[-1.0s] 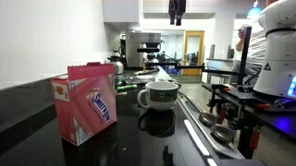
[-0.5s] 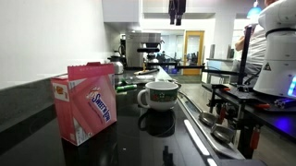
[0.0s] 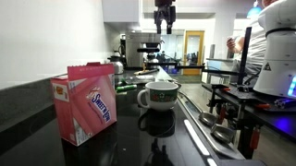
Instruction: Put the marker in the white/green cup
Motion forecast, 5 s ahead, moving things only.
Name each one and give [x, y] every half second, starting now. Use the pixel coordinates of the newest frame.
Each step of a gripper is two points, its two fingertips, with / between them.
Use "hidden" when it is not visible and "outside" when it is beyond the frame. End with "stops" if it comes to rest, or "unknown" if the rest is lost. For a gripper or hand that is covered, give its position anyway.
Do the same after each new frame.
green marker: [126, 87] [126, 87] [126, 87] [126, 87] [126, 87] [126, 87] [125, 87] [128, 85] [138, 66] [151, 58] [165, 50]
gripper: [159, 34]/[168, 34] [131, 48]/[140, 49] [123, 61]/[128, 64] [127, 73]/[133, 76] [131, 80]/[137, 83] [131, 83]/[136, 86] [132, 85]/[134, 86] [135, 83]/[137, 83] [143, 61]/[146, 62] [153, 49]/[156, 49] [166, 40]/[170, 40]

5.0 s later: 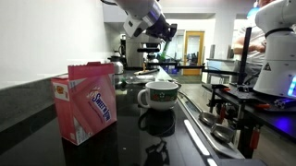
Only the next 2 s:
green marker: [165, 50] [172, 62] [168, 81] [166, 86] [163, 92]
gripper: [166, 40]/[170, 40] [172, 51]/[176, 51] [170, 69]/[175, 70] [165, 72]/[171, 74] [149, 62]/[165, 63]

